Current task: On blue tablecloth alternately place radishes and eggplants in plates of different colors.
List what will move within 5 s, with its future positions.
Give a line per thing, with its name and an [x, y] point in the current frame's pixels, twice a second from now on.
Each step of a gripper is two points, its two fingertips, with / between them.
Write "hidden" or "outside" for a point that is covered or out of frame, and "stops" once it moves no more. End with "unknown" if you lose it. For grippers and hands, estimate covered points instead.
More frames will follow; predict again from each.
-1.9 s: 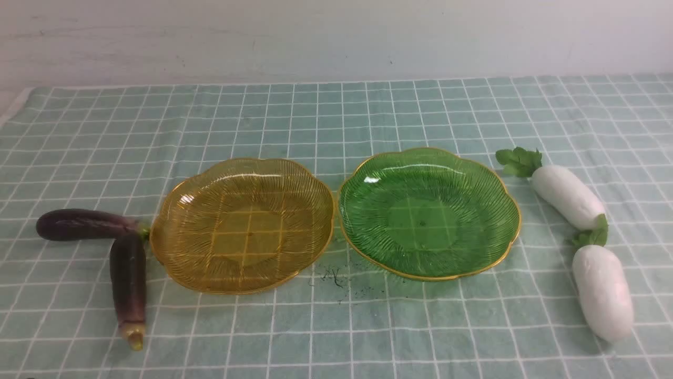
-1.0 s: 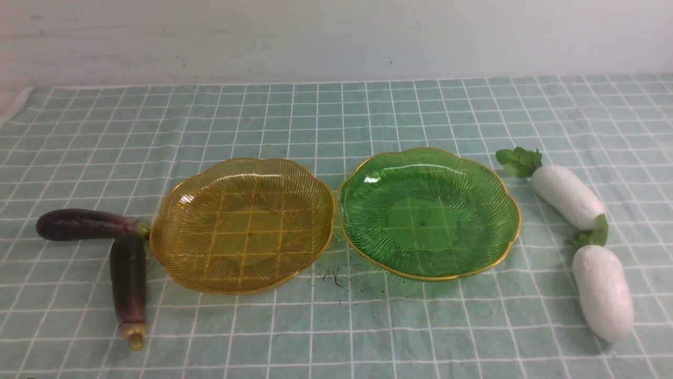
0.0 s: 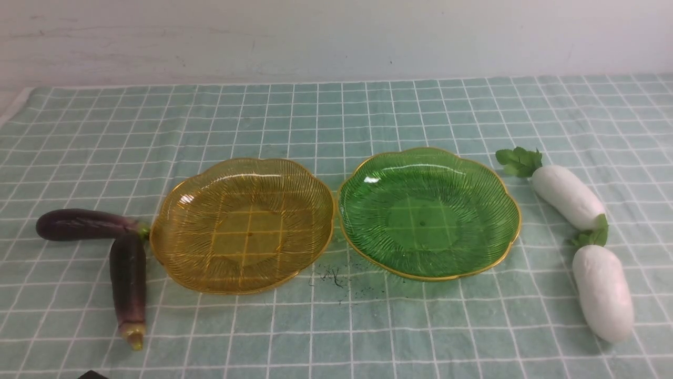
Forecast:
white radish with leaves: [602, 287] [602, 287] [602, 287] [602, 286] [602, 277] [603, 259] [493, 185] [445, 176] [420, 192] [412, 206] [402, 208]
robot's left gripper: outside [77, 348]/[77, 348] outside outside stops
robot's right gripper: outside outside [658, 319]/[658, 319] [623, 273]/[627, 273] [585, 292]/[631, 287] [585, 297]/[625, 293] [458, 195]/[488, 195] [411, 211]/[440, 205] [406, 207]/[447, 202] [499, 164]/[540, 155] [542, 185]/[580, 173]

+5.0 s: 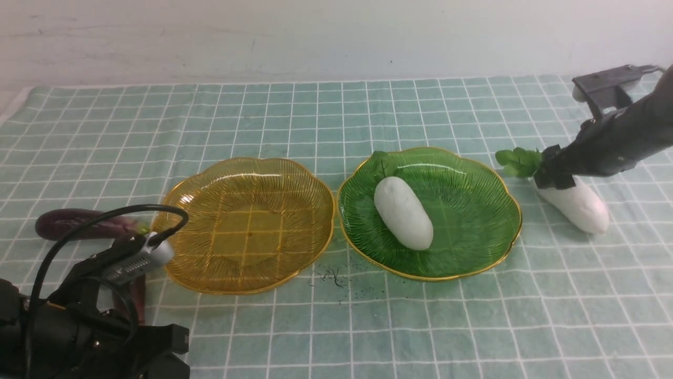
white radish with leaves: [563, 193] [528, 172] [494, 151] [471, 186] [458, 216] [453, 217] stops
dark eggplant with yellowish stem: [128, 286] [128, 286] [128, 286] [128, 286] [128, 286] [128, 286] [128, 280] [124, 245] [121, 211] [216, 222] [252, 233]
robot's left gripper: outside outside outside [180, 374]/[182, 374] [177, 364]/[179, 363] [99, 239]/[120, 234] [113, 309]/[144, 302] [108, 337]/[131, 333] [87, 266]/[112, 262] [216, 263]/[237, 259] [216, 218]/[258, 212]
robot's right gripper: [542, 185]/[580, 173] [546, 210]/[577, 199] [504, 134]/[532, 141] [452, 219]/[485, 217] [464, 202]/[509, 199] [577, 153]/[626, 146] [663, 300]/outside [663, 301]/outside [663, 301]/outside [660, 290]/outside [660, 290]/outside

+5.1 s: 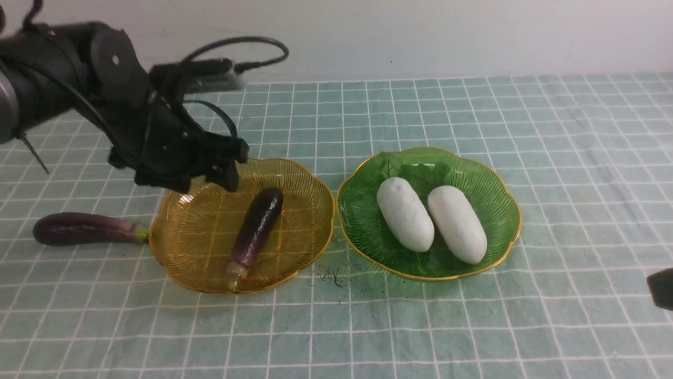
purple eggplant with green stem: [86, 228] [86, 228] [86, 228] [86, 228] [88, 231] [88, 236] [87, 238] [118, 179] [204, 230] [223, 239] [223, 239]
robot's left gripper: [192, 185]/[230, 184] [74, 185]/[80, 184] [87, 228]/[128, 210] [66, 229]/[107, 205] [76, 241]/[116, 219] [84, 239]/[105, 232] [75, 241]/[96, 239] [108, 180]/[130, 183] [192, 227]/[210, 234] [194, 230]/[224, 242] [194, 230]/[224, 242]
robot's right gripper: [660, 290]/outside [659, 284]/outside [655, 280]/outside [652, 281]/outside [650, 274]/outside [650, 274]/outside [650, 273]/outside [647, 261]/outside outside outside outside

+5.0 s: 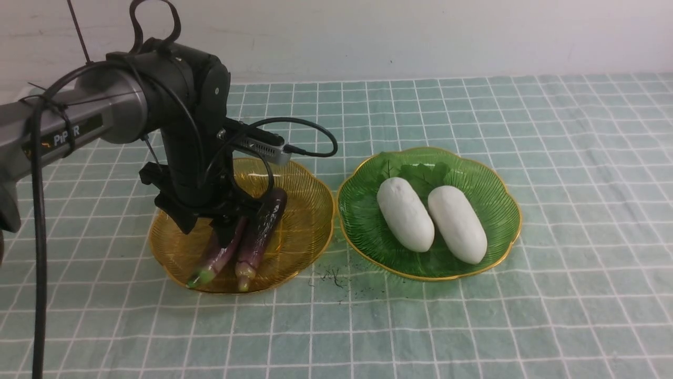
robot's left gripper: [194, 230]/[224, 242] [191, 229]/[221, 241] [187, 230]/[188, 230] [198, 206]/[198, 206] [181, 86]/[181, 86] outside outside [47, 270]/[47, 270] [70, 292]/[70, 292] [30, 362]/[30, 362] outside

